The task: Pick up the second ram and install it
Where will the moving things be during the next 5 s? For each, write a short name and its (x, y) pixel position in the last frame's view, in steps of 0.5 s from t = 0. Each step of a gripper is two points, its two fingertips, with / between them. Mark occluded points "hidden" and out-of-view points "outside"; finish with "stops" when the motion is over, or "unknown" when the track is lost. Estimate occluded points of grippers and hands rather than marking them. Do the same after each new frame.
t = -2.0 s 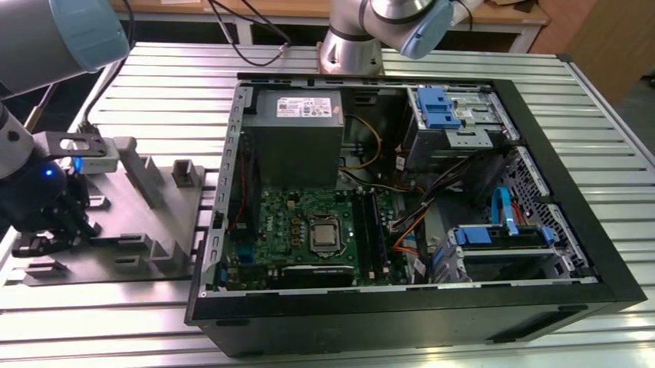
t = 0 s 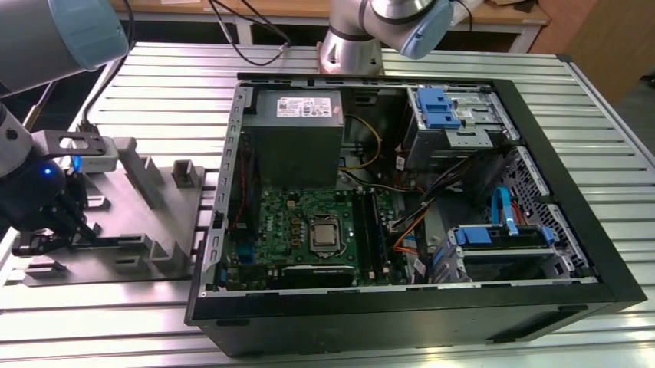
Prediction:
RAM stick: (92, 242) (92, 242) (92, 242) (92, 242) (92, 242) (91, 242) (87, 238) (82, 233) (75, 225) (66, 215) (56, 205)
gripper: (92, 243)/(92, 244) (92, 243)/(92, 244) (92, 243)/(92, 244) (92, 243)/(92, 244) (92, 243)/(92, 244) (92, 243)/(92, 244) (88, 240)/(88, 240) (82, 234)/(82, 235) (75, 228)/(75, 229) (67, 220)/(67, 221) (53, 207)/(53, 208)

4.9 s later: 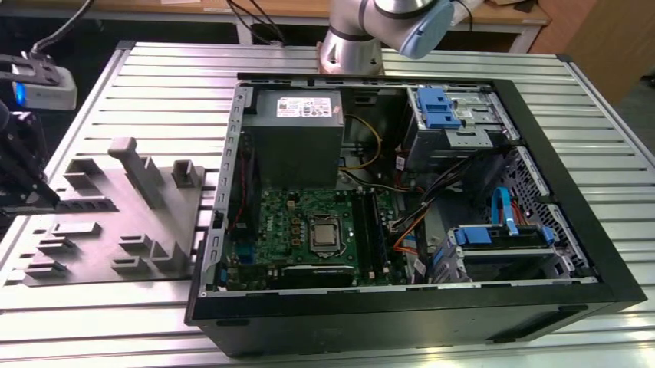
RAM stick: (58, 206) (49, 197) (40, 188) (28, 177) (17, 166) (7, 155) (4, 151) (6, 151) (8, 151) (13, 151) (21, 151)
gripper: (57, 210)/(56, 211) (45, 199)/(44, 200) (33, 190)/(33, 191) (23, 180)/(22, 181) (9, 168)/(8, 169) outside outside outside outside (3, 153)/(2, 154) (11, 153)/(11, 154)

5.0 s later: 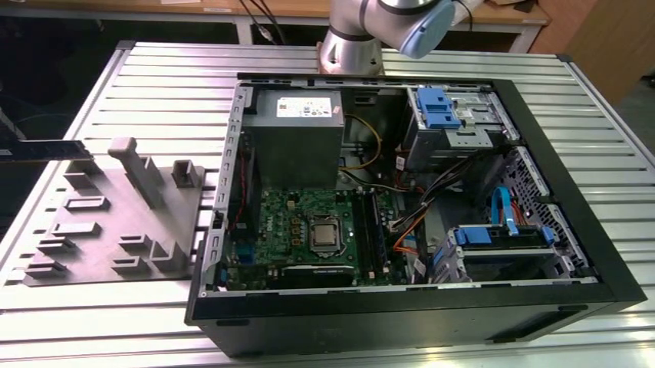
RAM stick: (21, 151) (29, 151) (38, 151) (47, 151) (57, 151) (66, 151) (76, 151) (90, 151) (107, 151) (125, 152) (143, 152)
gripper: (11, 153)/(11, 154) (20, 153)/(19, 154) (29, 153)/(29, 154) (40, 153)/(39, 154) (49, 153)/(49, 154) (58, 153)/(58, 154) (69, 153)/(69, 154) (85, 153)/(84, 154) (104, 153)/(103, 154) (122, 153)/(122, 154) (140, 153)/(140, 154)

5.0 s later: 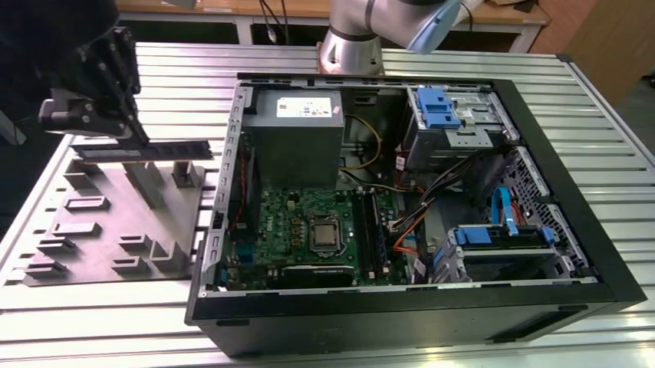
RAM stick: (143, 152) (164, 153) (180, 153) (195, 153) (212, 154) (229, 155) (247, 156) (266, 156) (283, 157) (300, 157) (316, 157)
gripper: (140, 153)/(140, 154) (158, 154)/(158, 155) (176, 154)/(176, 155) (194, 154)/(193, 155) (210, 155)/(210, 156) (227, 155)/(226, 156) (244, 156)/(244, 157) (262, 156)/(262, 157) (280, 157)/(280, 158) (297, 157)/(297, 158) (314, 158)/(314, 159)

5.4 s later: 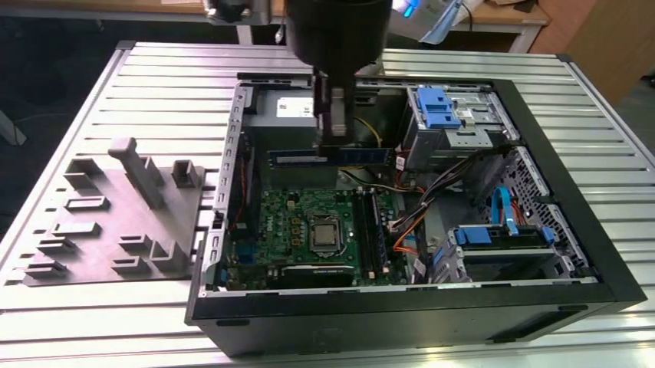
RAM stick: (330, 157) (338, 158) (342, 160) (341, 163) (340, 165) (339, 168) (338, 172) (337, 176) (336, 180) (335, 183) (334, 186)
gripper: (328, 159)/(328, 159) (341, 159)/(341, 160) (341, 159)/(341, 160) (340, 163)/(340, 164) (340, 167)/(340, 168) (339, 167)/(339, 168) (338, 171)/(338, 172) (335, 177)/(335, 178) (334, 180)/(334, 181) (334, 183)/(334, 184) (333, 187)/(333, 188)

